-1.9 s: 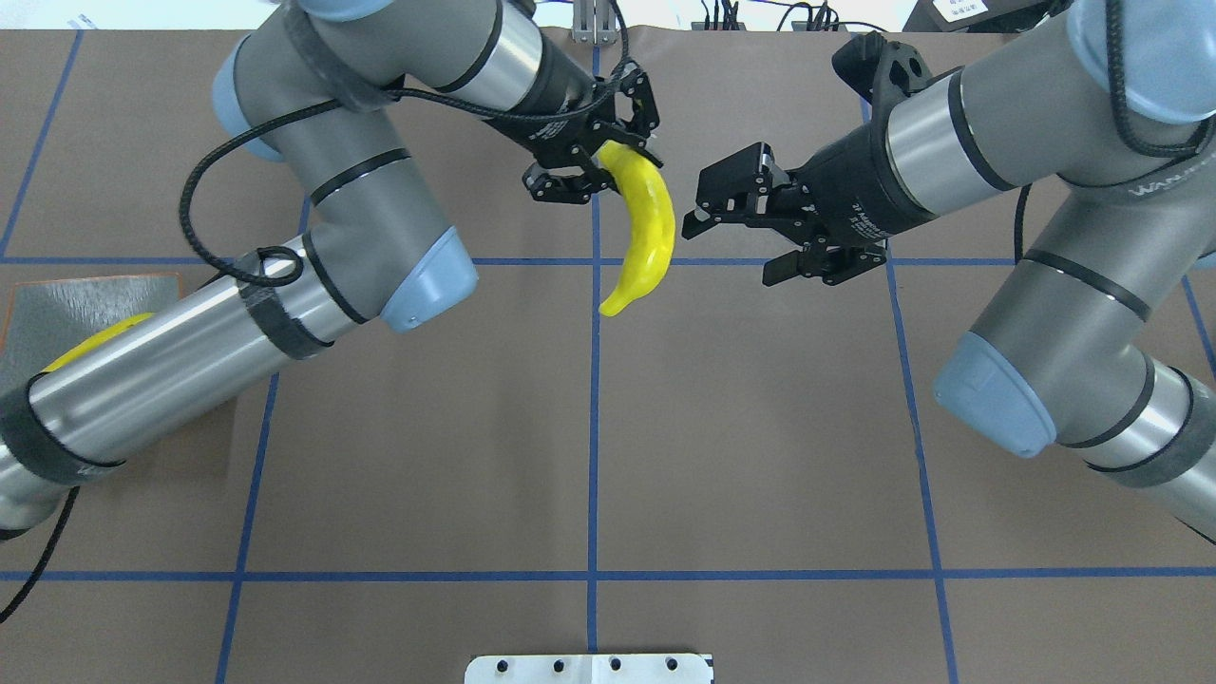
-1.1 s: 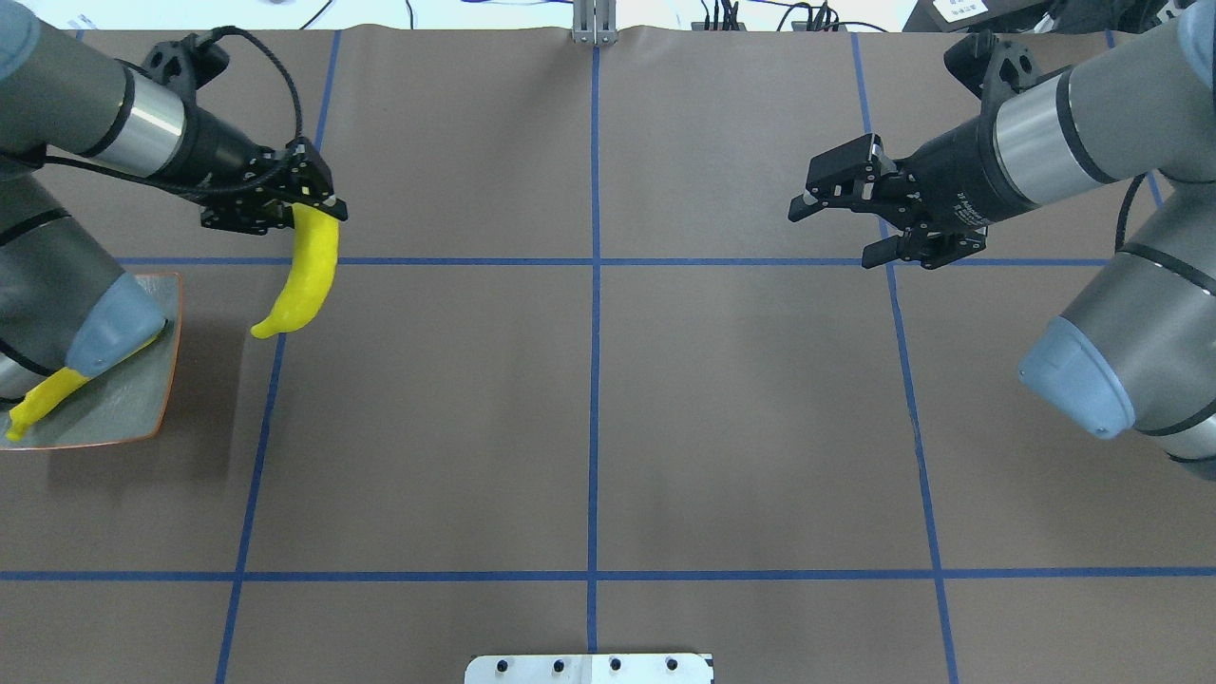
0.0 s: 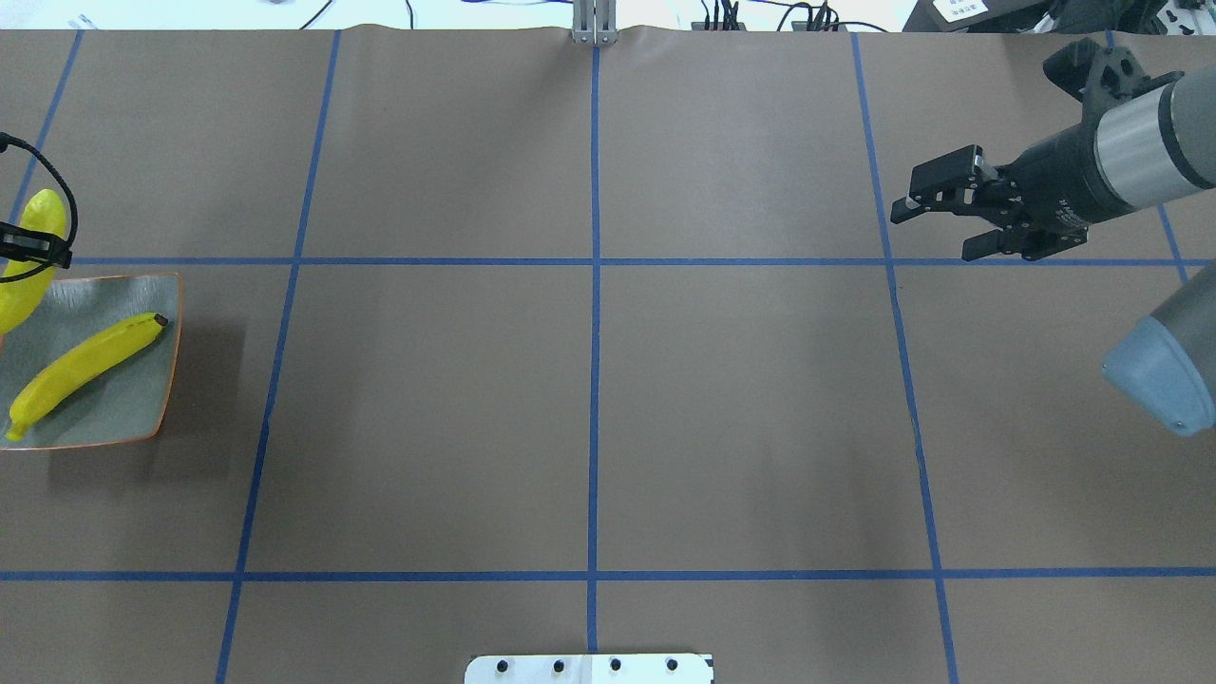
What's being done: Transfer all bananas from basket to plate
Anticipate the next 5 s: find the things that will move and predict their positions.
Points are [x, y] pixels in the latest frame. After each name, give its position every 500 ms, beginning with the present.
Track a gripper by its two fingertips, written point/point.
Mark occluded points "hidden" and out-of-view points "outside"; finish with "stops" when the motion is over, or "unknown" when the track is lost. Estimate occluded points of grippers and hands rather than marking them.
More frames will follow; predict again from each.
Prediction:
bright yellow banana: [27, 268] [29, 283] [32, 297] [44, 316] [74, 340] stops
robot's left gripper: [39, 252]/[69, 257] [32, 255]/[63, 261] [39, 277]/[70, 283] [46, 295]/[77, 301] [24, 289]/[97, 304] [48, 282]/[124, 296] [120, 256]/[198, 253] [157, 249]/[235, 237] [176, 258]/[253, 246] [190, 266]/[266, 252] [193, 270]/[270, 256]
robot's right gripper: [895, 216]/[961, 250] [899, 220]/[965, 254] [903, 222]/[968, 256] [903, 223]/[968, 257] [902, 223]/[967, 257] [924, 217]/[990, 253] [1065, 222]/[1130, 256] outside outside outside outside

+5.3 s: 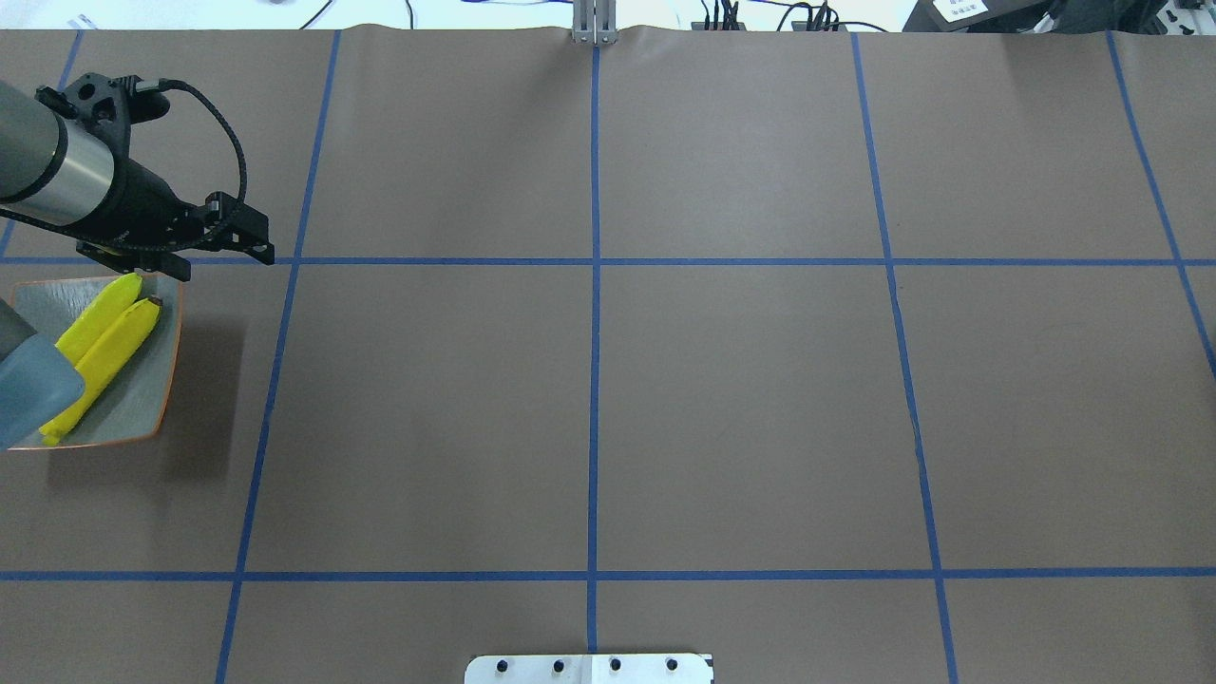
curved golden banana: hidden hidden hidden hidden hidden hidden hidden hidden [1121, 196] [960, 205] [798, 214]
robot's left gripper: [193, 270]/[270, 256] [194, 270]/[270, 256] [193, 269]/[270, 255] [190, 269]/[267, 255] [189, 270]/[266, 256] [193, 270]/[269, 257] [201, 267]/[277, 254] [218, 257]/[294, 241] [275, 229]/[350, 202] [376, 226]/[442, 181] [473, 219]/[532, 162]
robot's right gripper: outside outside outside outside outside outside outside outside [1128, 209]/[1149, 211] [920, 197]/[945, 205] [760, 219]/[789, 231]

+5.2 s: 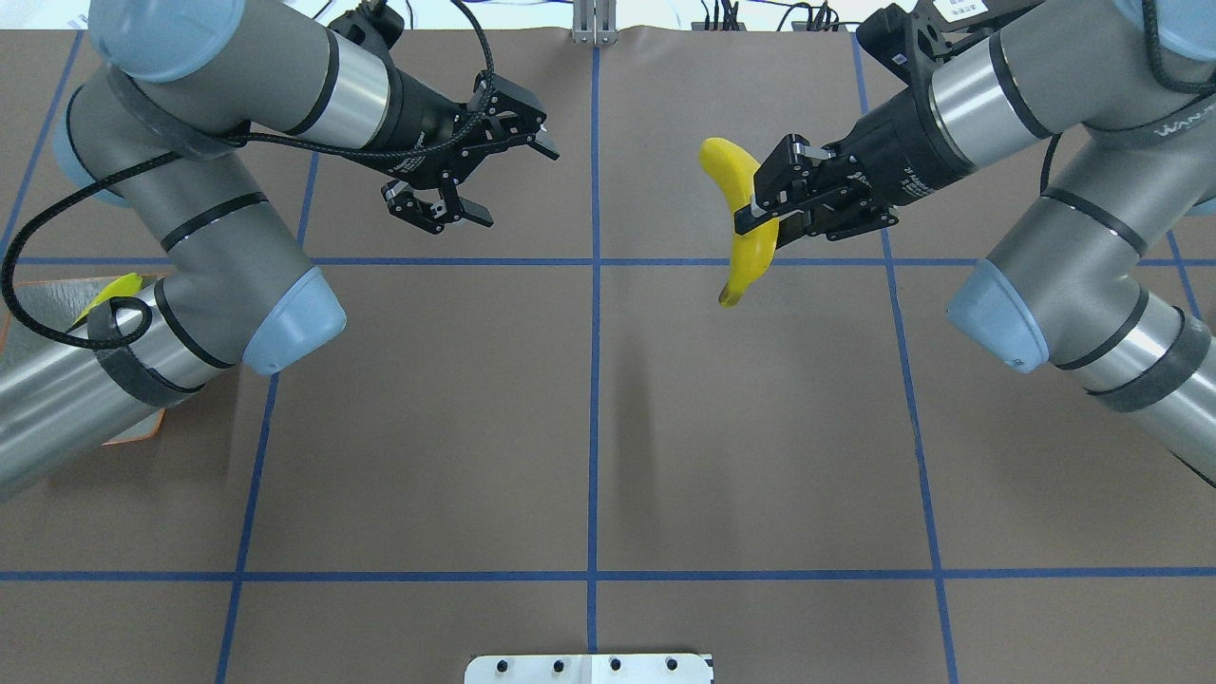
curved golden banana: [747, 217] [694, 235] [666, 246] [654, 240] [646, 231] [641, 236] [638, 239] [640, 243] [619, 248] [454, 253] [256, 244]
robot's left gripper: [490, 215]/[550, 155] [554, 203]/[614, 136] [579, 197]/[638, 127] [595, 201]/[652, 128] [602, 207]/[658, 137] [608, 212]/[662, 143] [619, 212]/[662, 157] [631, 203]/[656, 171] [619, 206]/[645, 175] [485, 221]/[510, 197] [286, 206]/[310, 189]
robot's right gripper: [738, 227]/[766, 240] [683, 251]/[711, 265] [660, 263]/[687, 276] [643, 258]/[668, 273] [639, 251]/[664, 266] [632, 259]/[658, 274] [630, 260]/[655, 274] [633, 257]/[661, 274] [661, 257]/[710, 288] [752, 260]/[795, 290] [851, 245]/[892, 274]

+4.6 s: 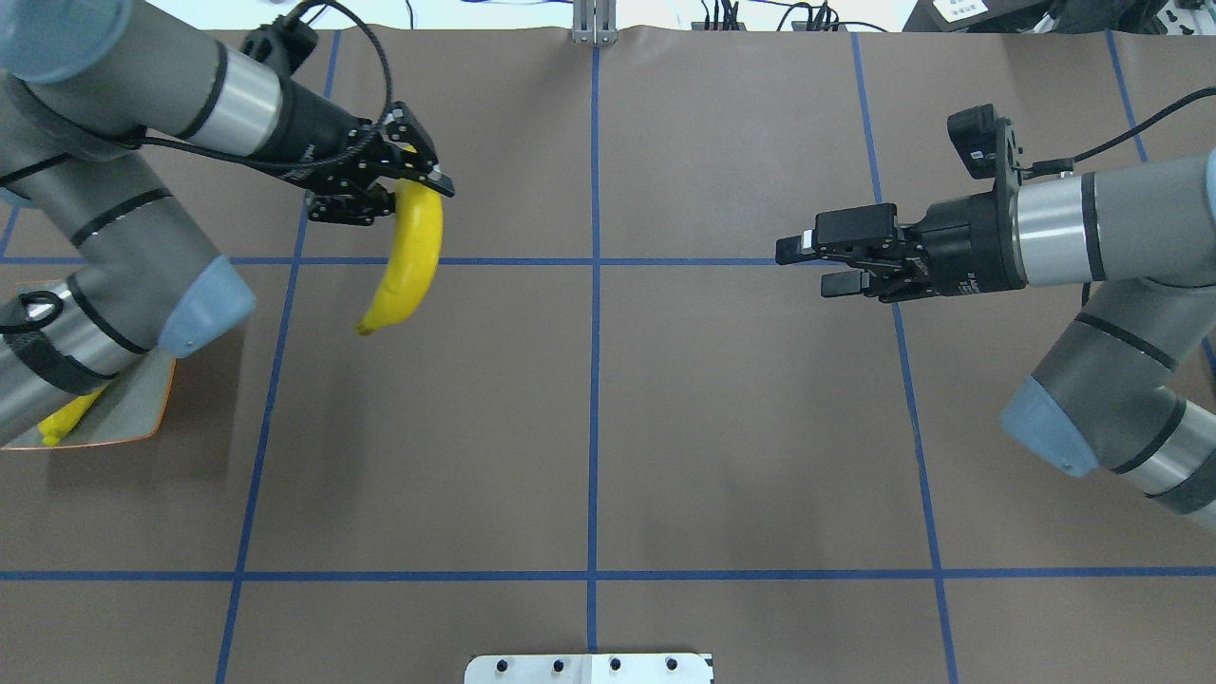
curved golden banana: [410, 255] [220, 243] [79, 243] [15, 245] [8, 259] [20, 283] [28, 303] [41, 322] [53, 329] stops
robot's left gripper: [440, 216]/[465, 194] [244, 209]/[268, 194] [111, 213]/[140, 209] [14, 224]/[50, 228] [5, 246]/[43, 251] [24, 264]/[61, 271] [28, 277]/[65, 284] [12, 275]/[83, 289] [32, 263]/[117, 279] [114, 243]/[200, 244] [156, 239]/[241, 232]
robot's right gripper: [775, 255]/[817, 286] [877, 244]/[918, 272] [975, 248]/[1019, 265] [1071, 219]/[1125, 227] [1095, 215]/[1151, 219] [1097, 215]/[1153, 220] [1096, 214]/[1152, 220] [1091, 209]/[1147, 216] [1100, 212]/[1154, 222] [1181, 236]/outside outside

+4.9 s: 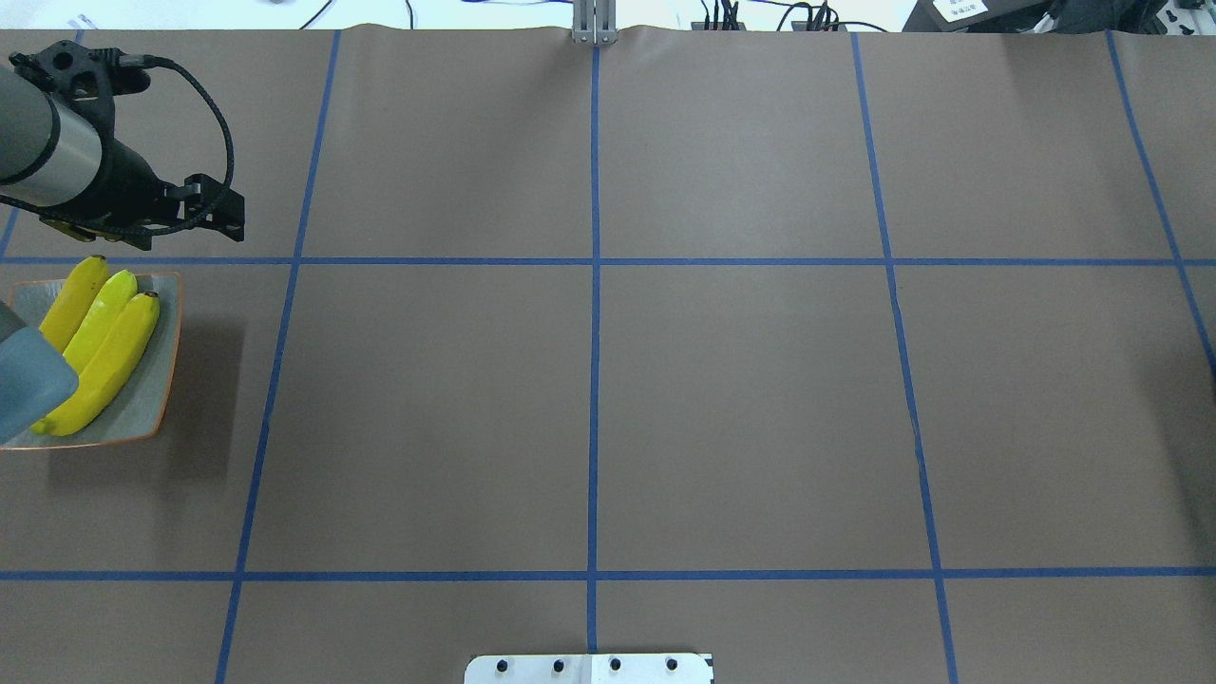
robot's left gripper: [153, 239]/[238, 232] [160, 242]/[245, 234] [178, 259]/[261, 250] [193, 271]/[276, 260] [200, 270]/[283, 258] [210, 270]/[292, 257] [235, 279]/[317, 263] stops

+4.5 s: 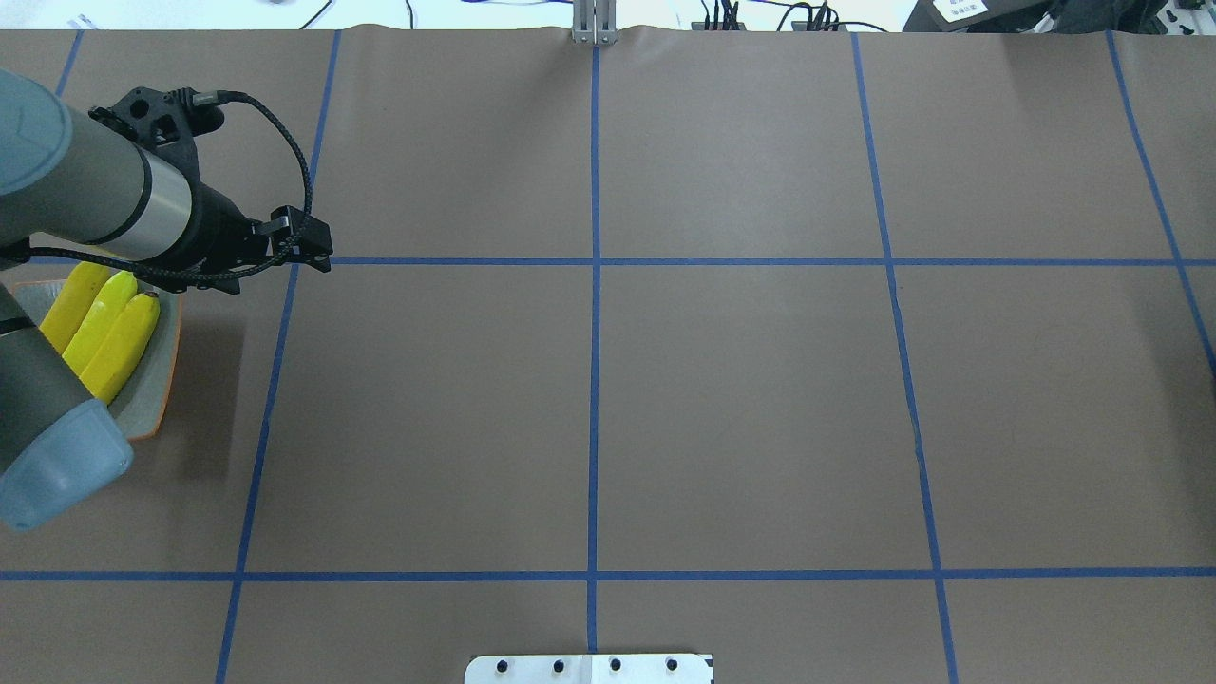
dark-tipped golden banana: hidden hidden hidden hidden hidden hidden [1107, 165] [938, 196] [813, 219] [754, 230] [695, 242]
robot's left gripper: [241, 281]/[324, 262] [244, 280]/[326, 260] [248, 280]/[330, 258] [252, 279]/[333, 257] [256, 278]/[337, 255] [275, 267]/[355, 243] [308, 250]/[386, 223] [362, 222]/[439, 192] [437, 193]/[511, 153] [500, 170]/[567, 123] [540, 154]/[597, 102]
robot's right gripper: outside outside outside outside outside outside [1129, 224]/[1154, 211] [942, 259]/[966, 246] [828, 293]/[854, 278] [755, 301]/[783, 291] [701, 313]/[730, 307]

